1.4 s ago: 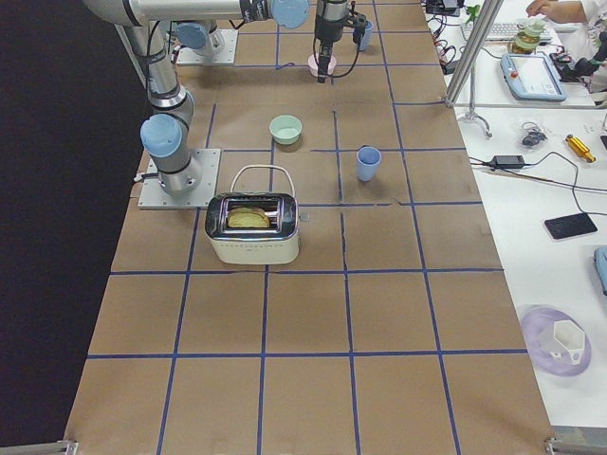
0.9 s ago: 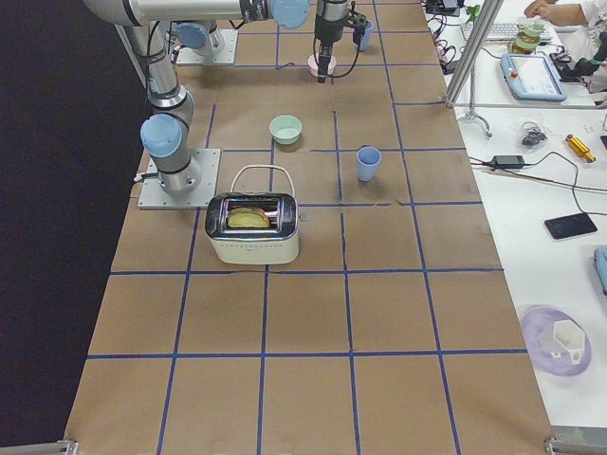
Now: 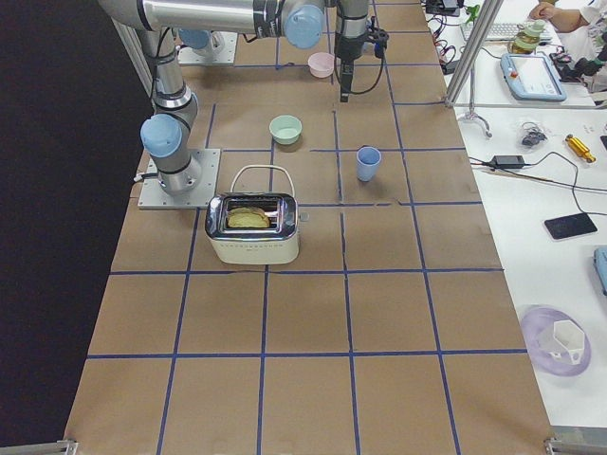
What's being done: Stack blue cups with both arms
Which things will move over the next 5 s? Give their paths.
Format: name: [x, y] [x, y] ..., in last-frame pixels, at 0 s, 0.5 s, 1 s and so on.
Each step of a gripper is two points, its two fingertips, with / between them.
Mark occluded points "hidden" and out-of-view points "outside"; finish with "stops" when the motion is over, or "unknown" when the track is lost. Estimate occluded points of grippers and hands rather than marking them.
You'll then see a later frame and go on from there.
blue cup: [368, 163] [368, 163] [368, 163] [368, 163] [368, 163] [366, 155] [362, 136] [359, 117] [360, 115] [361, 113] [363, 108]
blue cup: [363, 35] [363, 35] [363, 35] [363, 35] [363, 35] [363, 35] hidden hidden hidden hidden [364, 93]
right gripper: [344, 101]/[344, 96] [372, 133]/[372, 127] [390, 161]/[389, 153] [377, 174]/[376, 165] [369, 178]/[369, 172] [367, 167]/[367, 162] [365, 146]/[365, 141] [362, 125]/[362, 120] [363, 123]/[363, 118] [364, 121]/[364, 116] [366, 115]/[366, 110]

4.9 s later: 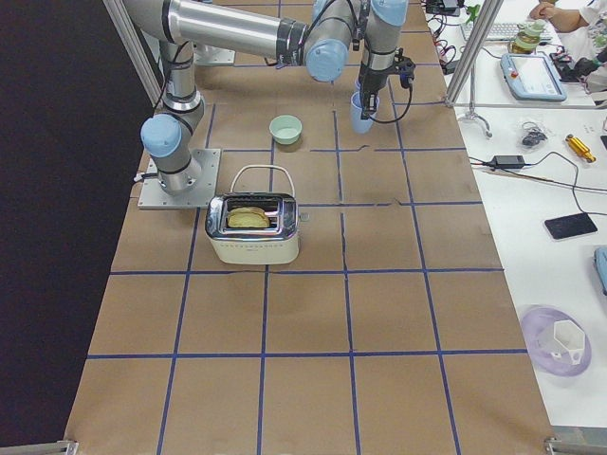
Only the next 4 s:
blue cup: [362, 112] [368, 88] [366, 72] [365, 61] [365, 70] [364, 79] stops
right gripper: [365, 119]/[365, 115] [369, 92]/[369, 89] [366, 76]/[366, 72] [364, 64]/[364, 60] [365, 73]/[365, 69] [365, 82]/[365, 77] [370, 84]/[370, 78] [349, 86]/[349, 79] [323, 88]/[324, 82]

